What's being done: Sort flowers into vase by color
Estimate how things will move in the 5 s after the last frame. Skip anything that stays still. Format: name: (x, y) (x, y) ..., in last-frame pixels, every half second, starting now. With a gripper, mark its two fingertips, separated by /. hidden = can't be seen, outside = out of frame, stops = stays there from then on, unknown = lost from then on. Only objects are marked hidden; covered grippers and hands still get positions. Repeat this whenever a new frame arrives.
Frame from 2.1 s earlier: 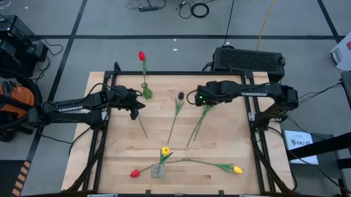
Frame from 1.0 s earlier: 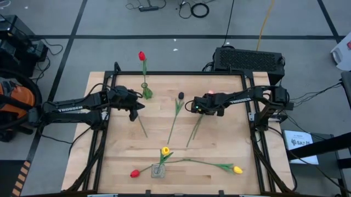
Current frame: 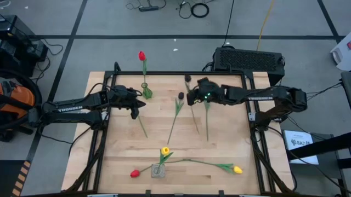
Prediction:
black tulip: (191, 101) (168, 75) (151, 65) (145, 64) (144, 68) (139, 71) (133, 74) stops
robot's right gripper: (188, 90)/(188, 90) (170, 67)/(170, 67) (147, 58)/(147, 58) (146, 56)/(146, 56) (144, 63)/(144, 63) (143, 70)/(143, 70) (141, 75)/(143, 72) (155, 74)/(158, 70) (191, 93)/(195, 89) (210, 118)/(215, 116) (213, 156)/(219, 157)

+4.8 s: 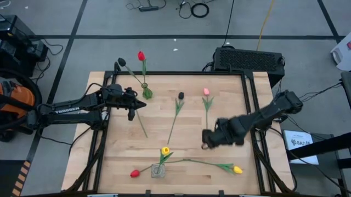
yellow tulip: (218, 166) (218, 166) (218, 166) (219, 162) (223, 153) (227, 130) (224, 105) (219, 106) (213, 110) (212, 112) (210, 113)
robot's left gripper: (146, 105)/(146, 105) (146, 103)/(146, 103) (146, 103)/(146, 103) (148, 100)/(148, 100) (149, 95)/(149, 95) (155, 92)/(155, 92) (173, 81)/(173, 81) (194, 85)/(193, 89) (210, 95)/(207, 98) (212, 104)/(210, 105) (211, 105)/(210, 106)
robot's right gripper: (215, 141)/(221, 142) (212, 167)/(218, 167) (220, 171)/(224, 167) (223, 169)/(224, 164) (233, 151)/(233, 151) (224, 132)/(224, 132) (223, 110)/(223, 110) (220, 109)/(220, 109) (212, 117)/(212, 117) stops

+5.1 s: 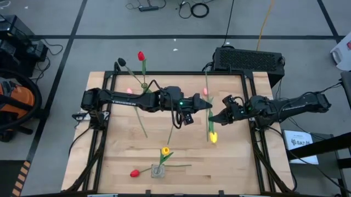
yellow tulip: (210, 113) (209, 111) (208, 110) (209, 105) (207, 92) (174, 73) (146, 96) (135, 133) (147, 151) (150, 157) (145, 153)
robot's left gripper: (211, 106)/(210, 106) (210, 104)/(209, 104) (209, 102)/(209, 102) (207, 97)/(207, 98) (200, 84)/(200, 84) (173, 70)/(173, 70) (153, 107)/(153, 107) (142, 142)/(142, 142) (151, 159)/(151, 159) (164, 173)/(164, 173) (154, 162)/(154, 162)
robot's right gripper: (209, 119)/(209, 119) (207, 119)/(207, 119) (207, 114)/(207, 114) (211, 109)/(209, 110) (218, 95)/(216, 96) (217, 91)/(217, 90) (223, 105)/(225, 104) (225, 108)/(227, 107) (225, 110)/(227, 109) (224, 112)/(226, 111) (224, 113)/(226, 112)

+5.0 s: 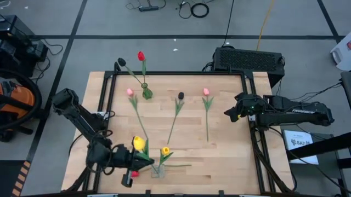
yellow tulip: (145, 153) (154, 153) (156, 160) (159, 164) (159, 166) (161, 164) (163, 162) stops
robot's left gripper: (154, 162)/(154, 162) (159, 159)/(159, 159) (159, 166)/(159, 166) (161, 167)/(161, 170) (161, 168)/(160, 171) (159, 171)/(158, 175) (157, 171)/(157, 174) (149, 156)/(148, 159) (143, 139)/(143, 142) (150, 133)/(150, 136) (141, 125)/(140, 128)
robot's right gripper: (224, 113)/(226, 112) (223, 113)/(225, 111) (223, 112)/(225, 111) (223, 112)/(224, 111) (222, 111)/(223, 110) (219, 112)/(221, 112) (212, 113)/(215, 112) (207, 111)/(209, 110) (196, 105)/(198, 104) (199, 100)/(202, 98) (209, 108)/(213, 107)

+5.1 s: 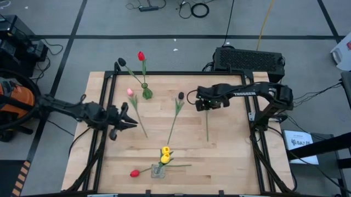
pink tulip: (207, 110) (207, 110) (207, 111) (206, 110) (200, 115) (201, 134) (187, 145) (173, 156) (159, 164) (151, 162) (149, 164)
robot's left gripper: (138, 123)/(137, 126) (129, 118)/(128, 121) stops
robot's right gripper: (207, 108)/(210, 107) (204, 109)/(207, 109) (205, 109)/(208, 108) (203, 105)/(203, 105) (199, 115)/(199, 115) (202, 139)/(202, 139) (187, 171)/(187, 171) (170, 178)/(170, 178) (162, 164)/(162, 164) (153, 166)/(153, 166) (152, 168)/(152, 168)

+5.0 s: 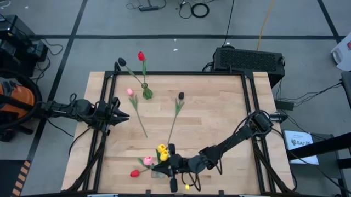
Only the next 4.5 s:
robot's left gripper: (129, 116)/(129, 119) (129, 116)/(129, 119) (130, 118)/(129, 120) (135, 120)/(135, 120) (137, 117)/(137, 117) (137, 116)/(137, 116) (136, 110)/(137, 112) (136, 106)/(139, 108) (142, 103)/(146, 105) (135, 113)/(140, 113)
robot's right gripper: (152, 168)/(152, 168) (153, 172)/(153, 167) (172, 166)/(173, 162) (199, 148)/(200, 147) (201, 142)/(203, 141) (189, 131)/(190, 130) (188, 117)/(189, 117) (194, 104)/(194, 104) (197, 95)/(198, 95) (200, 91)/(201, 91)

